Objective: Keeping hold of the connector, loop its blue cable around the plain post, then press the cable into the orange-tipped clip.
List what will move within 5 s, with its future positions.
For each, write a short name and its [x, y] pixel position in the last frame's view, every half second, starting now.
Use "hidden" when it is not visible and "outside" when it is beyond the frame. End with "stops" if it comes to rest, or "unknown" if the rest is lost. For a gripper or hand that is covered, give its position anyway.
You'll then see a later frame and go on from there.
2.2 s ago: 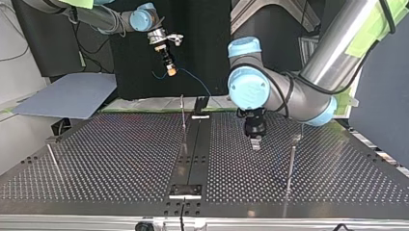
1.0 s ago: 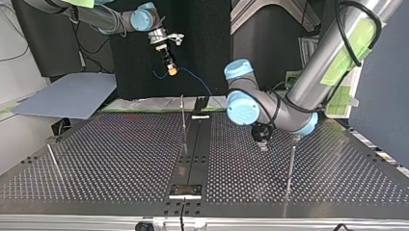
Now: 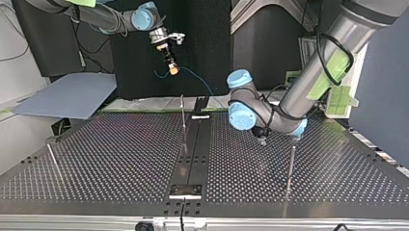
robot's left gripper: [266, 139] [253, 128] [239, 113] [226, 105] [219, 96] [210, 98] [205, 91] [204, 90] [206, 91] [202, 93] [200, 93]
robot's right gripper: [175, 71] [175, 71] [175, 71] [176, 70] [176, 70] [174, 71] [172, 72] [171, 72] [167, 74] [164, 78] [161, 84]

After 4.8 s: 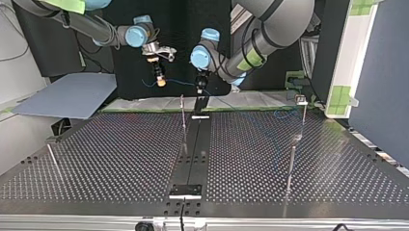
blue cable with connector: [242, 115] [242, 115] [241, 115] [240, 115] [237, 121] [236, 123] [236, 125] stops
robot's left gripper: [200, 93] [202, 96] [206, 98] [202, 98] [199, 106] [199, 112] [202, 116] [201, 119] [201, 113] [194, 106] [195, 92]
robot's right gripper: [162, 81] [158, 89] [151, 94] [145, 95] [142, 98] [140, 102] [139, 107] stops

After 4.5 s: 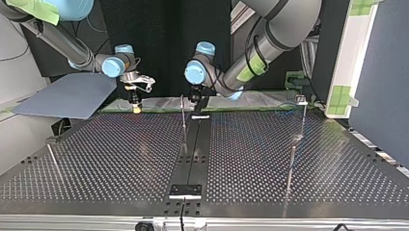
robot's left gripper: [194, 106] [195, 92] [193, 89] [193, 89] [197, 91] [198, 90] [196, 89] [198, 89] [201, 86] [206, 78] [213, 75]
robot's right gripper: [138, 109] [138, 108] [138, 108] [138, 108] [138, 108] [138, 108] [144, 103] [150, 94] [155, 86] [157, 76] [160, 78]

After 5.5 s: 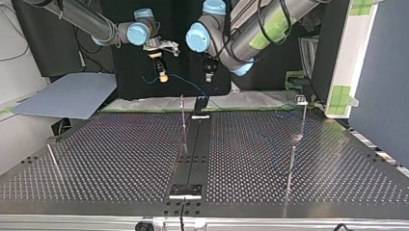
robot's left gripper: [210, 77] [208, 94] [210, 100] [210, 103] [212, 109] [209, 94] [210, 92] [211, 94] [212, 93] [210, 97] [209, 97]

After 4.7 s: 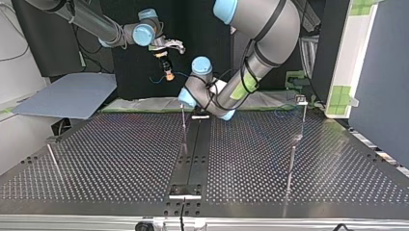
blue cable with connector: [242, 120] [244, 116] [247, 111] [248, 109] [248, 109] [250, 107] [252, 102] stops
robot's left gripper: [210, 97] [212, 94] [216, 89] [216, 90] [215, 92] [213, 93] [215, 90] [215, 88] [215, 88] [213, 88] [210, 90]
robot's right gripper: [169, 76] [170, 76] [169, 76] [169, 76] [169, 76] [168, 76] [166, 78] [166, 80] [164, 82] [160, 88] [160, 89]

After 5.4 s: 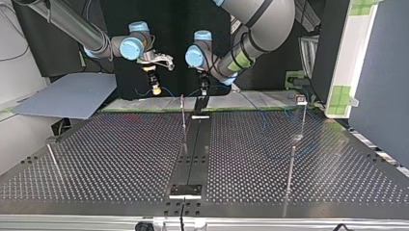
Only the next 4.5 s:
robot's left gripper: [205, 94] [205, 95] [207, 90] [210, 89] [207, 95] [205, 99] [205, 106] [208, 107] stops
robot's right gripper: [157, 90] [154, 91] [153, 86] [151, 90] [151, 91] [151, 91] [149, 93] [148, 94] stops

